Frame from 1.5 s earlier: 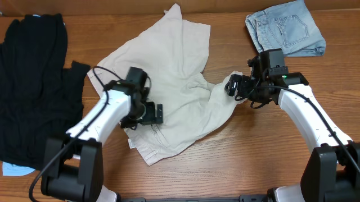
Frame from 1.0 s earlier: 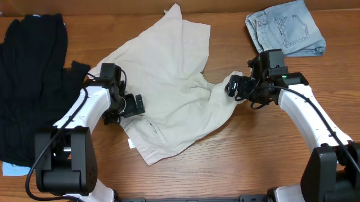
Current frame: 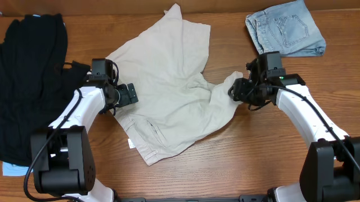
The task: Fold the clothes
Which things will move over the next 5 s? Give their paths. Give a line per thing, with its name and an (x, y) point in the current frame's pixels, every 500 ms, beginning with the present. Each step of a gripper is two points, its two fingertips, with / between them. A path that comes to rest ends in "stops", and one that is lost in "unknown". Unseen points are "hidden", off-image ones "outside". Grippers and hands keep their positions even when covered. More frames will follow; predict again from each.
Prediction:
beige shorts: (168, 91) (172, 94) (176, 96) (180, 99) (181, 99) (180, 100) (172, 99) (172, 99) (172, 99) (173, 99) (184, 103)
robot's left gripper: (111, 104)/(134, 96) (113, 105)/(135, 97) (114, 105)/(136, 97) (110, 107)/(132, 99) (126, 96)/(140, 93) (134, 96)/(138, 95) (117, 100)/(122, 95) (118, 100)/(123, 95) (118, 99)/(123, 95) (118, 99)/(123, 95) (126, 99)/(128, 98)
robot's right gripper: (230, 94)/(239, 96) (240, 106)/(240, 106) (255, 134)/(255, 134) (223, 151)/(230, 154) (227, 84)/(248, 93) (229, 81)/(251, 88) (209, 59)/(227, 63) (189, 66)/(202, 70) (196, 67)/(207, 72) (203, 70)/(203, 70) (234, 84)/(234, 84)

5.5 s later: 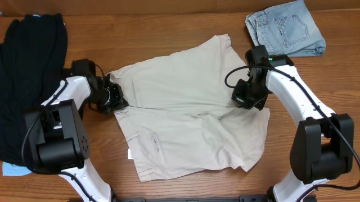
beige shorts: (191, 114) (180, 111) (180, 111) (180, 111) (180, 111) (172, 99) (168, 95) stops
robot's left gripper: (125, 104)/(125, 104) (107, 75)/(107, 75) (119, 85)/(119, 85) (114, 88)/(114, 88) (114, 85)/(114, 85) (114, 63)/(114, 63) (112, 50)/(114, 50) (94, 47)/(119, 42) (82, 16)/(113, 9) (94, 11)/(121, 1) (97, 11)/(125, 2)
robot's right gripper: (239, 105)/(240, 106) (232, 71)/(254, 80) (230, 65)/(253, 72) (231, 71)/(254, 78) (231, 73)/(254, 80) (231, 74)/(254, 80) (230, 69)/(254, 76) (236, 65)/(262, 73) (261, 81)/(290, 93) (275, 114)/(302, 130) (275, 117)/(301, 136)

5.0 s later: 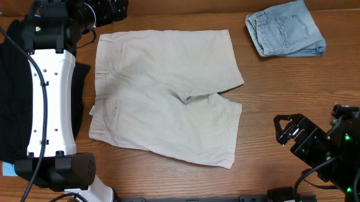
robot's left gripper: (97, 11)/(125, 2) (101, 31)/(128, 21) (99, 69)/(128, 61) (89, 95)/(119, 86) (89, 130)/(110, 114) (89, 144)/(102, 125) (95, 138)/(100, 131) (97, 135)/(97, 134) (97, 136)/(97, 136) (97, 137)/(98, 136) (85, 111)/(85, 111)
robot's right gripper: (275, 117)/(301, 136) (265, 115)/(289, 134) (240, 108)/(263, 121) (222, 113)/(249, 128) (225, 112)/(252, 127) (222, 118)/(249, 131) (220, 129)/(245, 142) (214, 146)/(236, 156) (215, 160)/(230, 166) (223, 167)/(226, 169) (235, 125)/(238, 127)

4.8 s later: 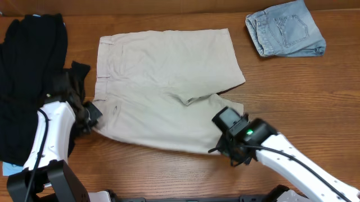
beige shorts: (170, 90) (172, 86) (171, 84) (168, 85) (167, 82) (165, 77) (163, 75) (163, 75) (163, 75) (164, 75) (166, 77)
robot's left gripper: (92, 126)/(93, 126) (82, 98)/(82, 98) (77, 103)/(78, 103) (83, 97)/(83, 97) (81, 72)/(81, 72) (87, 65)/(93, 60) (83, 85)/(103, 69) (92, 92)/(114, 81) (106, 87)/(125, 83) (106, 86)/(127, 83) (102, 87)/(127, 82)
robot's right gripper: (227, 151)/(230, 153) (251, 106)/(254, 108) (259, 114)/(262, 115) (238, 78)/(240, 79) (228, 55)/(230, 56) (225, 49)/(239, 53) (225, 58)/(250, 64) (220, 64)/(245, 68) (218, 70)/(232, 72) (215, 81)/(228, 82) (218, 94)/(230, 95)

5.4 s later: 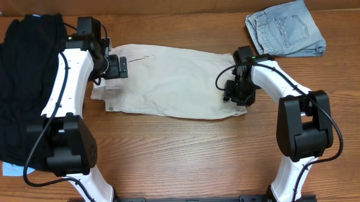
beige shorts: (168, 82) (171, 83) (174, 84) (176, 84) (178, 84) (179, 83) (174, 81) (179, 79) (190, 79) (199, 81) (205, 82)
robot's left gripper: (98, 77)/(125, 73) (93, 83)/(117, 79) (98, 83)/(121, 80) (122, 80)/(137, 79) (136, 81)/(137, 81) (129, 80)/(129, 80) (115, 63)/(116, 63) (131, 49)/(132, 49) (192, 54)/(193, 54) (213, 53)/(215, 53) (215, 58)/(229, 61)
robot's right gripper: (226, 102)/(238, 105) (233, 103)/(247, 107) (233, 103)/(247, 107) (230, 96)/(244, 100) (226, 79)/(239, 84) (232, 74)/(234, 74) (231, 92)/(231, 92) (230, 96)/(230, 96) (230, 96)/(230, 96) (230, 96)/(231, 96) (237, 72)/(241, 74)

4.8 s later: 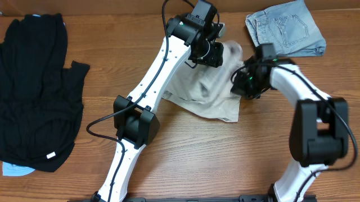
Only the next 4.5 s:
beige shorts: (205, 82) (205, 81) (205, 81) (202, 80) (189, 73) (198, 59) (240, 30) (248, 16) (266, 11) (279, 5)
robot's left gripper: (211, 60)/(222, 62) (214, 57)/(230, 60) (143, 38)/(166, 37) (134, 39)/(158, 37) (134, 41)/(158, 39) (131, 41)/(156, 39) (131, 41)/(156, 39) (131, 41)/(156, 39) (131, 41)/(156, 39) (129, 36)/(155, 34)
robot's right gripper: (232, 90)/(232, 91) (236, 72)/(249, 81) (225, 85)/(247, 95) (218, 82)/(235, 90) (211, 75)/(211, 76) (216, 50)/(217, 50) (255, 8)/(255, 8) outside outside outside

